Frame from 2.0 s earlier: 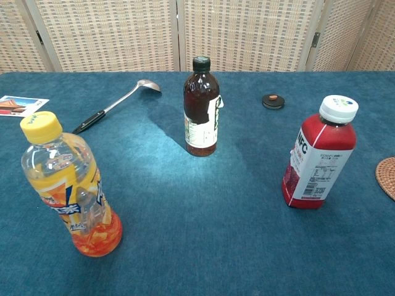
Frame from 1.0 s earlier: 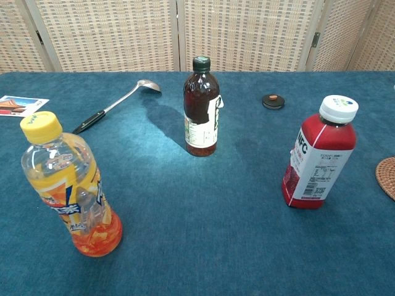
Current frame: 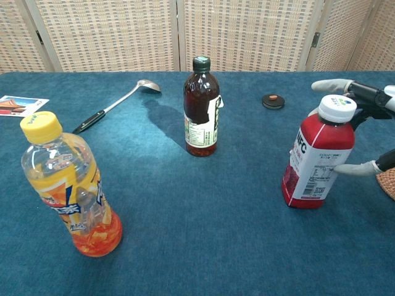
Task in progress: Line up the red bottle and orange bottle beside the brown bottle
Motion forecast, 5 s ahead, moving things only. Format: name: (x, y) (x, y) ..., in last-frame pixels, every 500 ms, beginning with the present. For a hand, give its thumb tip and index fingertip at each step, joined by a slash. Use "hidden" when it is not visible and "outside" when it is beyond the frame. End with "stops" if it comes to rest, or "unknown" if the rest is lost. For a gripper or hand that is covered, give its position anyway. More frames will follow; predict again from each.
red juice bottle with white cap: (317, 154) (311, 151) (310, 146) (316, 111) (311, 88) (296, 90) (283, 96) (279, 107) stops
right robot hand: (335, 168)/(312, 86) (317, 169)/(296, 103) (311, 167)/(300, 116) (313, 131)/(309, 85) (307, 107)/(305, 66) (294, 106)/(293, 69) (281, 111)/(282, 74) (278, 120)/(277, 78) (289, 112)/(281, 55) (309, 89)/(296, 43) outside

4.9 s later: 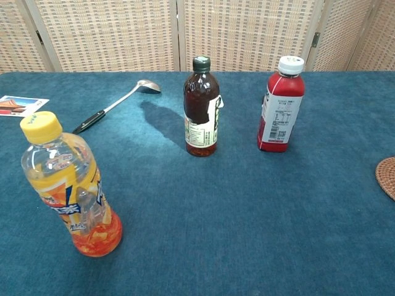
orange bottle with yellow cap: (72, 186) (72, 186) (72, 186) (72, 186) (72, 186) (72, 186) (72, 186) (72, 186) (73, 185) (69, 183) (65, 170)
left robot hand: outside outside outside outside (2, 226)/(51, 138) (23, 225)/(71, 139) (53, 222)/(100, 138) (73, 213)/(114, 136) (79, 206)/(111, 148) (78, 201)/(100, 158) (78, 182)/(94, 144)

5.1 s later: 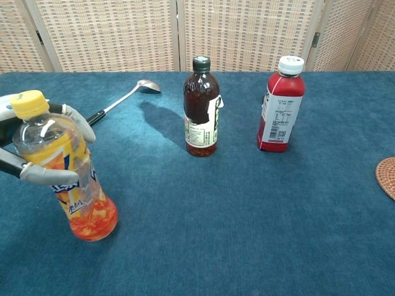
orange bottle with yellow cap: (64, 167) (63, 138) (80, 113) (102, 99) (107, 101) (106, 104) (106, 103) stops
left robot hand: (78, 178)/(93, 141) (81, 149)/(90, 119) (99, 124)/(103, 95) (120, 109)/(122, 83) (125, 110)/(122, 80) (124, 113)/(127, 80) (121, 113)/(120, 60) (116, 115)/(114, 63) (102, 119)/(101, 65) (74, 125)/(79, 64) (47, 126)/(56, 59)

